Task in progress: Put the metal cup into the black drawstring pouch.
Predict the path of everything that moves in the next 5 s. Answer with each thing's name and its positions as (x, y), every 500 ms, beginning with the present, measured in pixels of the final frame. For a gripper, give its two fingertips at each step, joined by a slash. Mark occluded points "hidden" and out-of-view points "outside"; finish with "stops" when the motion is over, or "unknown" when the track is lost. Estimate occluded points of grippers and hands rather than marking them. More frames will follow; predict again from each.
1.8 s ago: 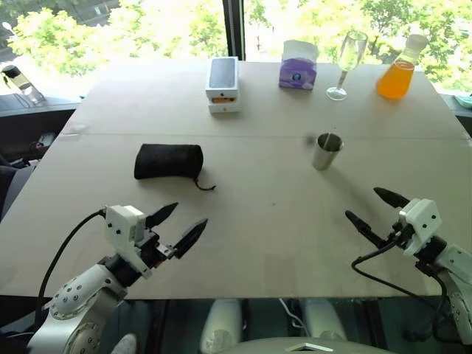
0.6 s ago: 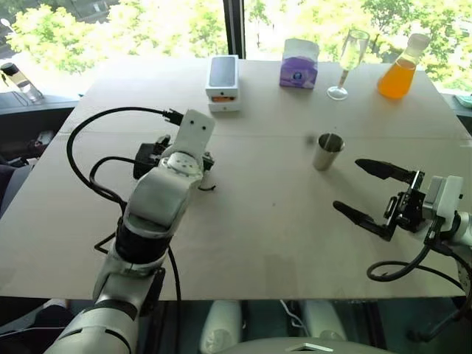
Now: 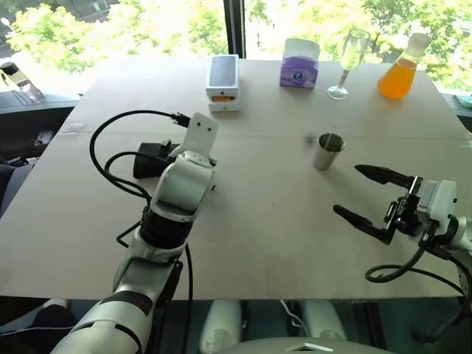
black drawstring pouch: (167, 161) (162, 159) (192, 157) (219, 160) (231, 161) (233, 161) (233, 161) (231, 160) (234, 152) (240, 142) (243, 140)
metal cup: (327, 151) (327, 151) (327, 151) (327, 151) (327, 151) (328, 149) (289, 156) (266, 163) (264, 160) (259, 153) (259, 149)
left gripper: (177, 147)/(202, 160) (184, 153)/(191, 157) (211, 154)/(214, 159) (233, 159)/(234, 164) (245, 161)/(244, 166) (247, 161)/(246, 166) (248, 159)/(248, 164) (254, 156)/(254, 161) (260, 149)/(261, 153) (265, 140)/(266, 144) (269, 137)/(270, 142)
right gripper: (354, 167)/(333, 206) (355, 170)/(333, 209) (357, 156)/(334, 192) (353, 138)/(331, 171) (332, 137)/(313, 168) (326, 140)/(315, 160) (288, 148)/(281, 159) (267, 155)/(261, 162) (265, 153)/(261, 159) (261, 147)/(257, 152) (262, 146)/(258, 150)

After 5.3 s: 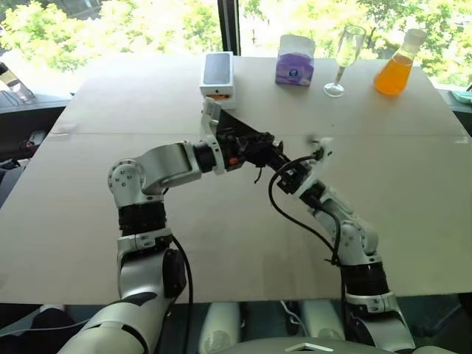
black drawstring pouch: (246, 139) (246, 144) (247, 156) (251, 174) (256, 180) (263, 181) (259, 176) (247, 173) (245, 172) stops
left gripper: (271, 136)/(273, 140) (270, 139)/(272, 143) (276, 152)/(277, 156) (279, 160)/(280, 164) (281, 164)/(282, 168) (287, 169)/(287, 173) (282, 167)/(282, 172) (269, 163)/(269, 168) (267, 161)/(267, 167) (268, 161)/(268, 167) (259, 160)/(263, 168)
right gripper: (263, 145)/(259, 149) (257, 153)/(253, 162) (254, 167)/(251, 180) (242, 177)/(240, 187) (244, 178)/(243, 186) (251, 176)/(250, 183) (262, 167)/(260, 174) (283, 178)/(280, 185) (289, 191)/(277, 203) (276, 192)/(266, 203) (268, 197)/(265, 201)

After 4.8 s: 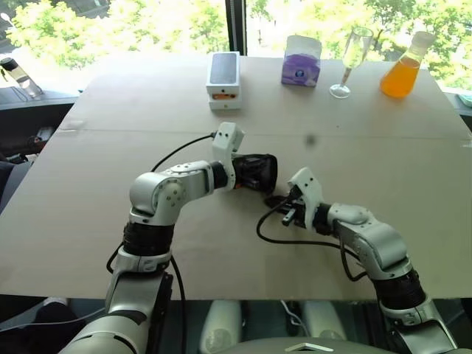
black drawstring pouch: (246, 172) (238, 171) (236, 170) (241, 172) (252, 166) (255, 164) stops
left gripper: (268, 161)/(268, 167) (246, 158)/(255, 170) (224, 185)/(233, 206) (220, 194)/(229, 218) (242, 166)/(253, 190) (268, 152)/(278, 177) (282, 150)/(286, 173) (287, 156)/(288, 167) (288, 162)/(289, 169) (289, 156)/(295, 178) (289, 155)/(297, 181)
right gripper: (267, 198)/(264, 201) (270, 197)/(268, 201) (274, 198)/(271, 202) (280, 195)/(277, 199) (286, 170)/(285, 174) (285, 163)/(284, 168) stops

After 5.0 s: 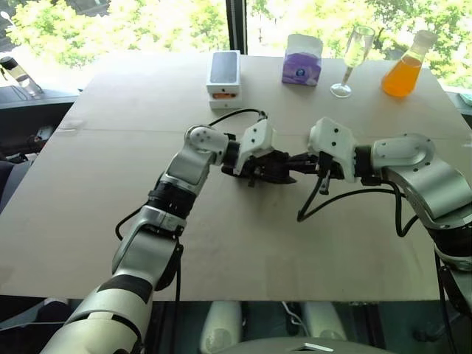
black drawstring pouch: (256, 165) (256, 167) (254, 165) (250, 164) (236, 170) (237, 169) (230, 170) (227, 171) (226, 171) (232, 170) (238, 168)
left gripper: (289, 155)/(297, 181) (296, 166)/(299, 175) (291, 156)/(292, 163) (284, 155)/(285, 161) (271, 166)/(269, 172) (271, 166)/(269, 171) (264, 168)/(262, 172) (261, 169)/(260, 174) (256, 167)/(257, 173) (248, 155)/(254, 165) (240, 142)/(251, 156)
right gripper: (283, 161)/(282, 165) (284, 161)/(282, 165) (297, 130)/(296, 134) (331, 114)/(331, 118) (369, 129)/(365, 135) (296, 171)/(282, 185) (274, 168)/(259, 179) (267, 165)/(256, 175) (273, 157)/(270, 162) (301, 165)/(290, 176) (328, 173)/(309, 191)

